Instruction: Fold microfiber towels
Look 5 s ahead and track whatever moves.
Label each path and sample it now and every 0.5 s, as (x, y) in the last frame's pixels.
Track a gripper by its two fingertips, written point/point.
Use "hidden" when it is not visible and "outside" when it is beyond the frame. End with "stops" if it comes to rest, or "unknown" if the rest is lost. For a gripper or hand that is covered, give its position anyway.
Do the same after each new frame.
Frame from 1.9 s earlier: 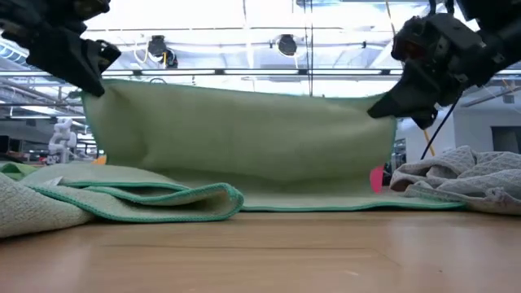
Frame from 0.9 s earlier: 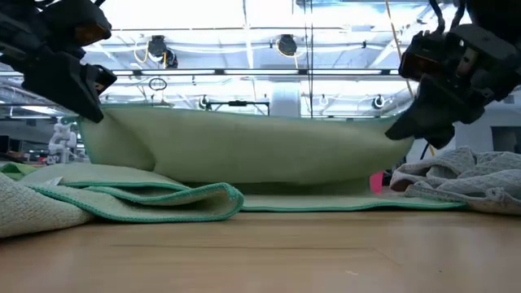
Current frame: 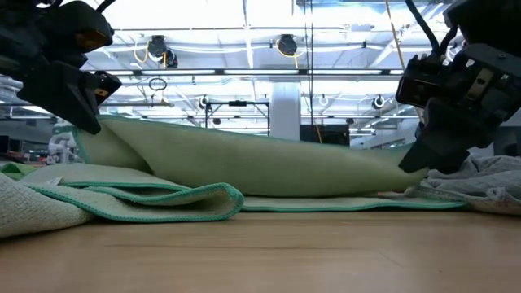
pale green towel with teal trim: (248, 169) (247, 174) (240, 184) (236, 184) (236, 184) (236, 184) (236, 184) (235, 184) (231, 185) stops
robot's left gripper: (99, 133)/(98, 133) (88, 130)/(86, 129) (96, 121)/(71, 109) (96, 96)/(62, 72) (99, 93)/(77, 80) (82, 98)/(60, 83) (48, 125)/(20, 120) (35, 161)/(12, 163) outside outside (46, 105)/outside
robot's right gripper: (402, 171)/(402, 173) (415, 161)/(409, 172) (412, 140)/(405, 152) (379, 105)/(374, 118) (356, 90)/(354, 102) (338, 78)/(337, 92) (271, 83)/(273, 97) (266, 101)/(268, 113) (207, 102)/(213, 114) (148, 154)/(158, 163) (154, 169)/(164, 177)

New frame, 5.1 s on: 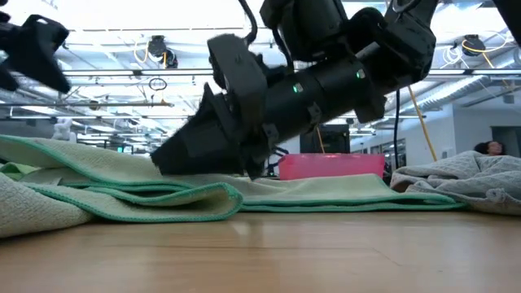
pale green towel with teal trim: (228, 186) (228, 186) (228, 186) (228, 186) (228, 186) (228, 186) (225, 183) (219, 176) (213, 171) stops
robot's left gripper: (73, 91)/(25, 89) (111, 137)/(103, 144) (120, 125)/(104, 130) (122, 141)/(108, 140) (123, 144)/(115, 140) (107, 170)/(101, 170) (123, 144)/(122, 144) (129, 121)/(129, 121) (118, 104)/(117, 104) (128, 92)/(127, 91) (137, 87)/(132, 83)
robot's right gripper: (153, 156)/(163, 165) (159, 125)/(172, 133) (154, 138)/(164, 143) (154, 163)/(160, 165) (175, 165)/(179, 166) (173, 152)/(178, 154) (167, 132)/(171, 134) (137, 99)/(151, 110) (138, 98)/(148, 108) (140, 102)/(143, 107) (147, 113)/(147, 113)

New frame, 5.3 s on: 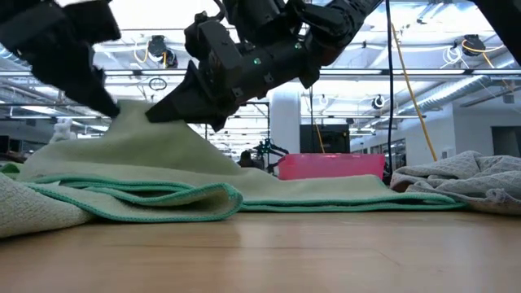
pale green towel with teal trim: (212, 173) (212, 173) (210, 172) (209, 171) (208, 170) (207, 169) (205, 167) (204, 167) (204, 167) (202, 163) (201, 157)
robot's left gripper: (121, 122)/(116, 117) (102, 138)/(92, 129) (96, 138)/(85, 127) (95, 150)/(89, 146) (90, 148)/(90, 148) (94, 141)/(93, 141) (103, 117)/(103, 117) (106, 114)/(105, 114) (118, 113)/(118, 113) (118, 113)/(116, 113) (118, 119)/(108, 110)
robot's right gripper: (151, 118)/(151, 119) (154, 122)/(155, 122) (156, 120)/(156, 120) (152, 114)/(152, 114) (139, 80)/(149, 93) (129, 72)/(137, 85) (123, 73)/(130, 87) (118, 77)/(124, 94) (119, 72)/(120, 83) (122, 74)/(122, 75) (133, 35)/(133, 35)

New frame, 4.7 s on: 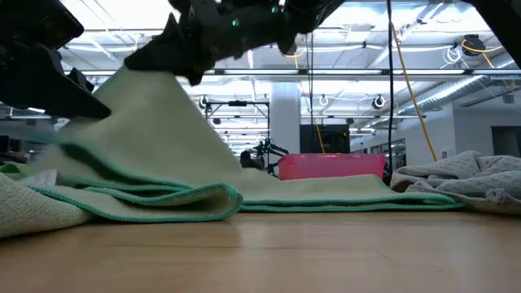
pale green towel with teal trim: (200, 161) (201, 156) (203, 158) (204, 162) (209, 170) (218, 178) (218, 179) (216, 178) stops
robot's left gripper: (116, 118)/(108, 114) (114, 120)/(103, 109) (96, 139)/(81, 128) (79, 141)/(74, 138) (113, 133)/(104, 123) (109, 138)/(97, 122) (110, 136)/(99, 120) (117, 124)/(107, 105) (125, 124)/(118, 99) (109, 135)/(99, 121) (101, 154)/(100, 153)
robot's right gripper: (128, 59)/(128, 60) (133, 36)/(133, 36) (137, 47)/(137, 48) (137, 60)/(140, 64) (138, 62)/(147, 70) (98, 132)/(112, 136) (90, 152)/(107, 155) (87, 137)/(88, 137) (80, 130)/(83, 131) (71, 136)/(90, 142) (108, 69)/(125, 82)

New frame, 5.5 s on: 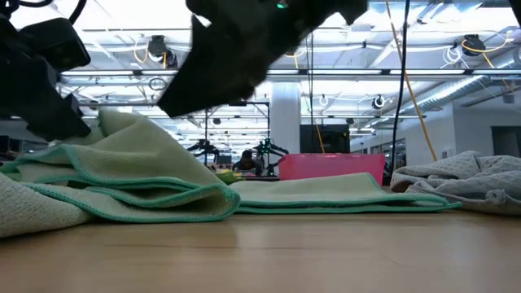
pale green towel with teal trim: (210, 176) (210, 177) (210, 178) (210, 178) (210, 178) (210, 178) (210, 178) (216, 176) (230, 169) (244, 163) (258, 153)
robot's left gripper: (95, 143)/(85, 133) (88, 86)/(73, 67) (134, 23)/(127, 9) (196, 28)/(196, 19) (260, 47)/(268, 37) (304, 73)/(325, 66) (385, 116)/(426, 125) (402, 179)/(446, 194) (408, 215)/(429, 226) (420, 154)/(421, 154) (407, 76)/(408, 76)
robot's right gripper: (165, 109)/(177, 117) (314, 137)/(313, 135) (394, 145)/(382, 147) (409, 151)/(395, 152) (405, 53)/(392, 59) (414, 73)/(399, 71) (438, 99)/(420, 93) (435, 92)/(418, 94) (425, 90)/(411, 92) (431, 118)/(412, 116) (442, 158)/(393, 140)

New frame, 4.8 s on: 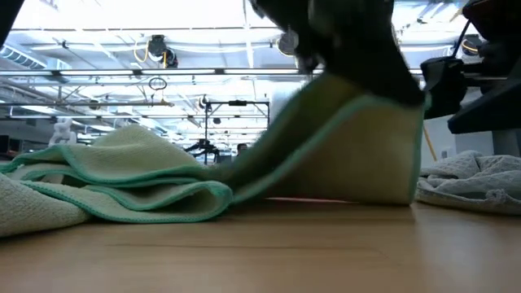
pale green towel with teal trim: (252, 159) (264, 144) (260, 135) (266, 122) (303, 67) (340, 12) (332, 27) (323, 42) (305, 61) (317, 100) (334, 126)
robot's left gripper: (411, 97)/(412, 97) (395, 51)/(396, 51) (382, 37)/(383, 37) (370, 19)/(370, 18) outside outside outside outside outside outside outside
robot's right gripper: (445, 130)/(401, 121) (430, 204)/(386, 175) (386, 186)/(364, 156) (381, 152)/(375, 147) outside outside outside outside outside outside outside

